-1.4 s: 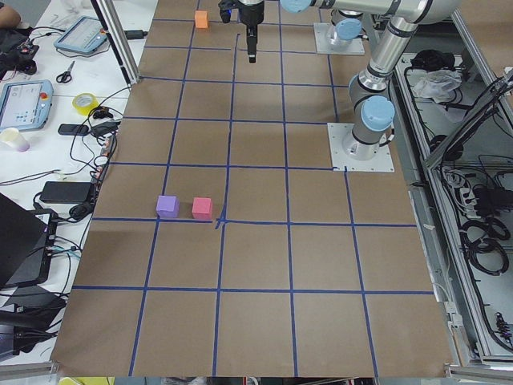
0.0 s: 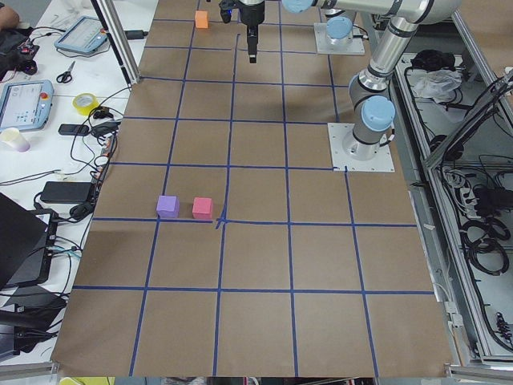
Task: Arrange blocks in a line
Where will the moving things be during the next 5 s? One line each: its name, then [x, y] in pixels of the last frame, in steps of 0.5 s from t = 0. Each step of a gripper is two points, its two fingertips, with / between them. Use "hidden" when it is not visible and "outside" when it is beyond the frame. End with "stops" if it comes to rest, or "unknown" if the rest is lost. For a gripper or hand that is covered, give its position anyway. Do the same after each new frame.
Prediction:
orange cube: [201, 19] [201, 19] [201, 19] [201, 19] [201, 23] [199, 32] [197, 42] [198, 53] [201, 65] [204, 77] [205, 79]
robot's left gripper: [252, 64]/[252, 48] [252, 64]/[252, 48] [252, 64]/[252, 48] [253, 63]/[252, 48] [253, 63]/[253, 48] [253, 63]/[253, 48] [253, 63]/[253, 48] [253, 63]/[253, 47] [246, 64]/[246, 48] [236, 77]/[236, 60] [218, 101]/[219, 86]
robot's right gripper: [208, 3]/outside [203, 12]/[205, 3] [203, 19]/[205, 10] [204, 26]/[205, 18] [204, 25]/[204, 20] [197, 25]/[197, 19] [195, 44]/[197, 38] [202, 63]/[204, 57] [207, 78]/[208, 71] [207, 84]/[208, 78] [208, 87]/[209, 80]

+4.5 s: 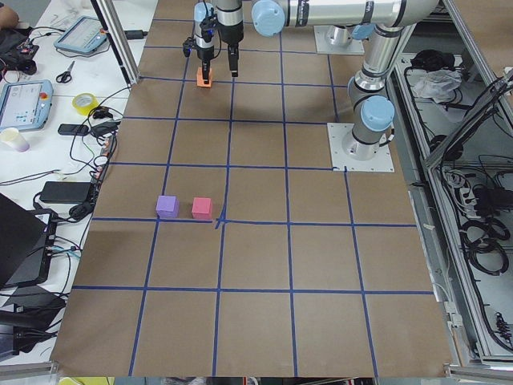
orange cube: [204, 77] [205, 79] [205, 81] hidden hidden hidden [205, 81] [205, 81] [205, 81] [198, 105] [191, 132]
robot's left gripper: [236, 76]/[236, 60] [219, 101]/[219, 85] [209, 115]/[211, 100] [210, 121]/[211, 106] [206, 114]/[207, 100] [200, 91]/[202, 77] [203, 83]/[204, 70] [206, 90]/[207, 78] [204, 90]/[205, 82] [197, 110]/[196, 102] [191, 140]/[191, 131]
robot's right gripper: [207, 84]/[208, 77] [208, 87]/[209, 80] [208, 87]/[209, 80] [205, 80]/[206, 69] [203, 43]/[206, 33] [217, 4]/outside outside outside outside outside outside

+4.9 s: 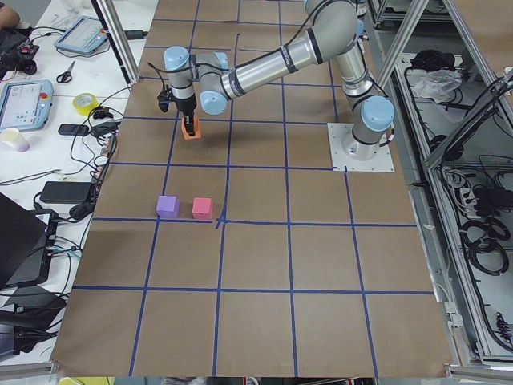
orange cube: [192, 128] [189, 149] [186, 171] [183, 193] [183, 198] [183, 200] [183, 203] [184, 205] stops
robot's left gripper: [193, 133]/[192, 125] [187, 168]/[188, 158] [183, 194]/[185, 182] [181, 204]/[184, 192] [181, 209]/[184, 197] [182, 210]/[184, 198] [181, 213]/[184, 201] [183, 213]/[185, 201] [184, 214]/[186, 202] [184, 214]/[187, 202] [188, 217]/[190, 206]

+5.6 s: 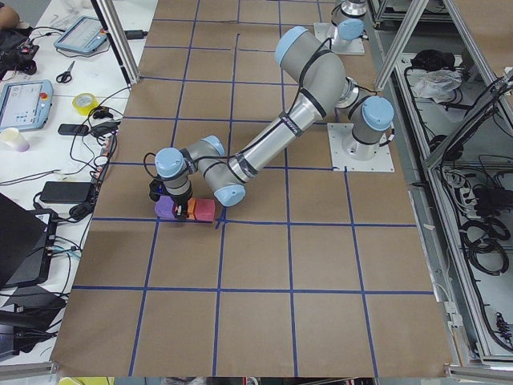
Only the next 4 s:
robot's left gripper: [186, 217]/[189, 205] [185, 216]/[188, 205] [183, 218]/[188, 197] [193, 189]/[197, 166] [212, 132]/[216, 110] [218, 77]/[220, 59] [224, 58]/[226, 42] stops

